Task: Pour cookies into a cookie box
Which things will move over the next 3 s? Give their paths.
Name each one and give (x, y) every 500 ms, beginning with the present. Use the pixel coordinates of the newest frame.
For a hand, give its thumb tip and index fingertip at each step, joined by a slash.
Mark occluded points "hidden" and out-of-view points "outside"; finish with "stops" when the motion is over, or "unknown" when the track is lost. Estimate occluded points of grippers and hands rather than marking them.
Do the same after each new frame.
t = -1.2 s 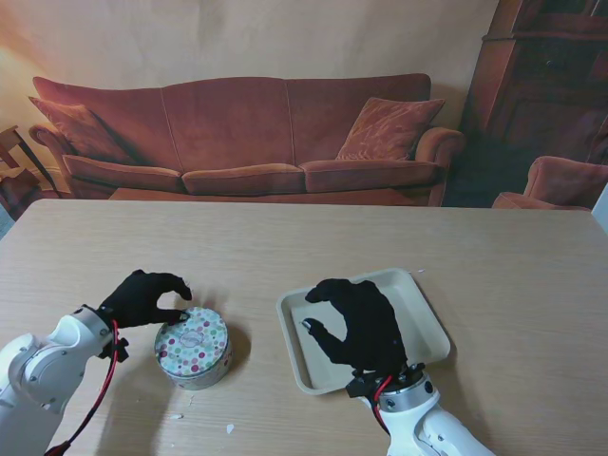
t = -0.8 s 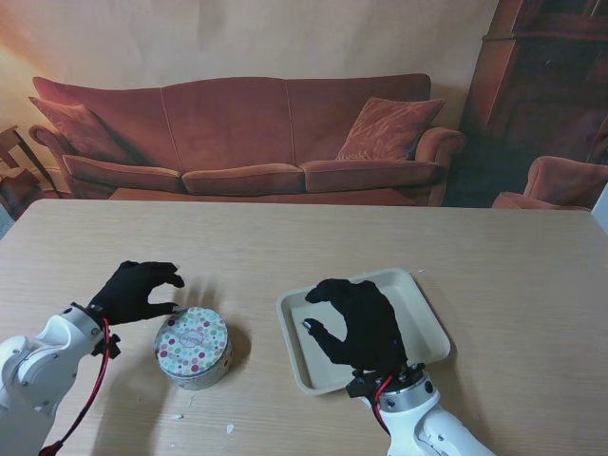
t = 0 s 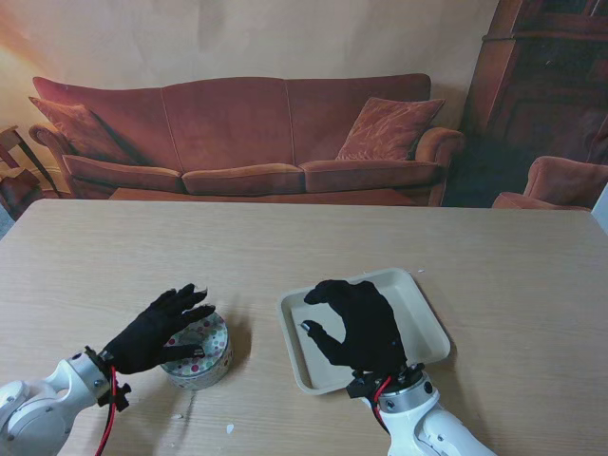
left black-gloved robot hand: (202, 352)/(214, 308) (204, 358)/(218, 316) (205, 364)/(219, 322) (204, 365)/(217, 322) (201, 364)/(214, 321) (197, 356)/(209, 308) (206, 354)/(218, 300)

